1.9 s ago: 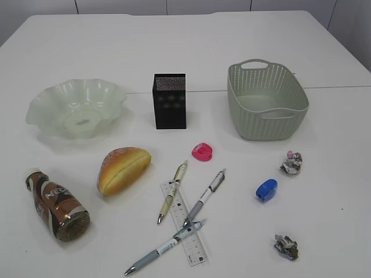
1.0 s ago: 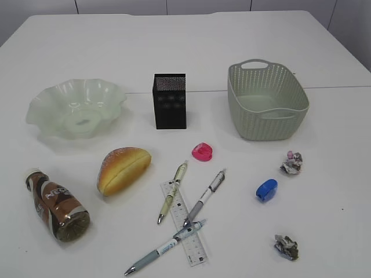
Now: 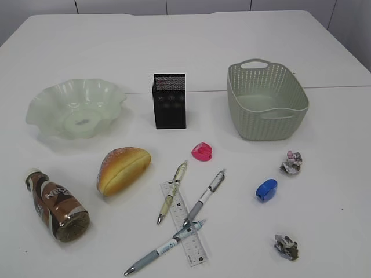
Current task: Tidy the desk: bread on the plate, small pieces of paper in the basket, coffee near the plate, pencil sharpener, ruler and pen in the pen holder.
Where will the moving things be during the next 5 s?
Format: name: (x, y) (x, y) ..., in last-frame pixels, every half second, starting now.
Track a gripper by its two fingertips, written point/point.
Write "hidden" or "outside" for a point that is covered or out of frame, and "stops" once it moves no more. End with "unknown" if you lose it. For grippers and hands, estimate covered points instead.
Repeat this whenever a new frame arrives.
bread roll: (124, 171) (124, 171) (124, 171) (124, 171) (124, 171) (124, 171) (123, 172) (122, 173) (129, 150) (122, 104) (70, 80)
robot's left gripper: outside outside outside (60, 114)/(87, 129) (101, 131)/(125, 146) (113, 136)/(136, 150) (112, 154)/(134, 168) (115, 165)/(132, 176) (118, 161)/(126, 166) (132, 87)/(141, 90) (66, 71)/(76, 73)
robot's right gripper: outside outside outside (366, 238)/outside (358, 242)/outside (357, 242)/outside (357, 243)/outside (358, 244)/outside (358, 245)/outside (367, 251)/outside (368, 251)/outside

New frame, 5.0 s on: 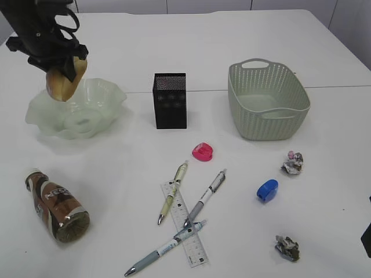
bread roll: (66, 78) (77, 99) (79, 107) stops
grey crumpled paper: (287, 247) (287, 247) (287, 247) (287, 247) (287, 247) (287, 247) (287, 247) (287, 247) (287, 247) (287, 248) (287, 232)
robot's left gripper: (63, 73)/(74, 74) (70, 95)/(86, 97) (64, 95)/(93, 98) (54, 81)/(81, 84) (25, 42)/(55, 43) outside outside outside stops
robot's right gripper: (368, 251)/outside (367, 251)/outside (365, 250)/outside (367, 251)/outside (366, 248)/outside (328, 237)/(355, 235) (283, 252)/(307, 246) (275, 240)/(297, 232) (277, 254)/(299, 245) (278, 261)/(299, 252) (283, 252)/(284, 252)

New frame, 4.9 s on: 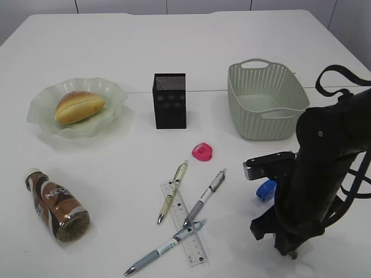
grey crumpled paper: (288, 248) (284, 182) (264, 95) (266, 76) (273, 81) hidden hidden hidden hidden hidden hidden
robot's right gripper: (282, 253)/(286, 252) (281, 214)/(282, 213) (263, 92)/(264, 91) (259, 70)/(260, 70) (263, 89)/(272, 89) (263, 88)/(286, 86) (277, 61)/(301, 58) (299, 87)/(326, 83) (285, 132)/(309, 128) (280, 149)/(302, 144) (289, 157)/(310, 153)

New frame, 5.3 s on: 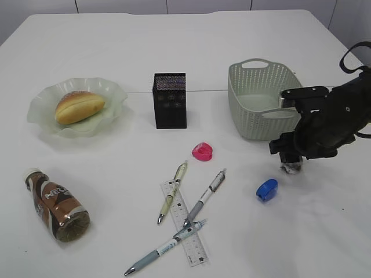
pink and grey crumpled paper: (292, 163) (291, 165) (291, 165) (296, 163) (306, 156) (309, 104) (289, 68) (280, 79) (281, 103) (281, 112) (281, 112)
robot's right gripper: (285, 158)/(307, 155) (284, 165)/(305, 162) (284, 164)/(305, 161) (295, 164)/(295, 163) (310, 154)/(310, 154) (321, 107)/(321, 107) (295, 56)/(295, 56) (279, 69)/(281, 69) (266, 76)/(287, 75) (265, 81)/(288, 82) (252, 82)/(274, 86)

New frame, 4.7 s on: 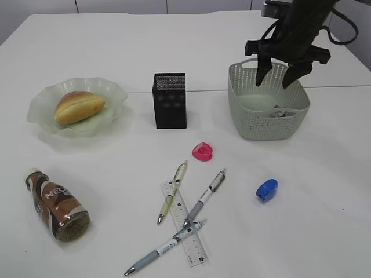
brown coffee bottle: (57, 206) (57, 206) (57, 206) (57, 206) (57, 206) (57, 206) (57, 206) (57, 207) (53, 209) (36, 202) (19, 186)
robot's left gripper: outside outside outside/(34, 151) (17, 197)/(54, 171) (21, 202)/(54, 175) (25, 207)/(58, 182) (29, 204)/(61, 180) (31, 213)/(63, 189) (39, 206)/(56, 194) (20, 200)/(39, 193) (17, 176)/(35, 172)
robot's right gripper: (261, 83)/(284, 85) (248, 82)/(270, 86) (247, 69)/(269, 74) (248, 65)/(270, 71) stops

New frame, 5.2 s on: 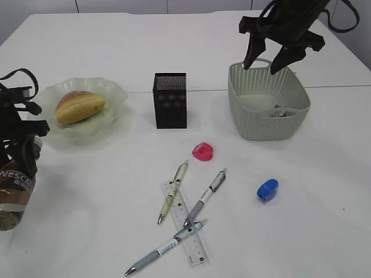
brown coffee bottle: (15, 185) (3, 147) (1, 138) (4, 126) (35, 131) (42, 135) (48, 138) stops
robot's left gripper: (12, 176)/(29, 173) outside/(9, 125) outside outside (23, 123)/(37, 122) (33, 128)/(48, 127) (40, 129)/(62, 130) (33, 109)/(59, 110) (14, 75)/(44, 79) outside outside
robot's right gripper: (248, 66)/(271, 71) (252, 67)/(275, 71) (252, 67)/(275, 71) (252, 67)/(275, 71) (252, 67)/(275, 70) (252, 67)/(275, 70) (252, 67)/(275, 70) (252, 67)/(275, 70) (252, 67)/(275, 70) (252, 63)/(274, 66) (260, 52)/(285, 58)

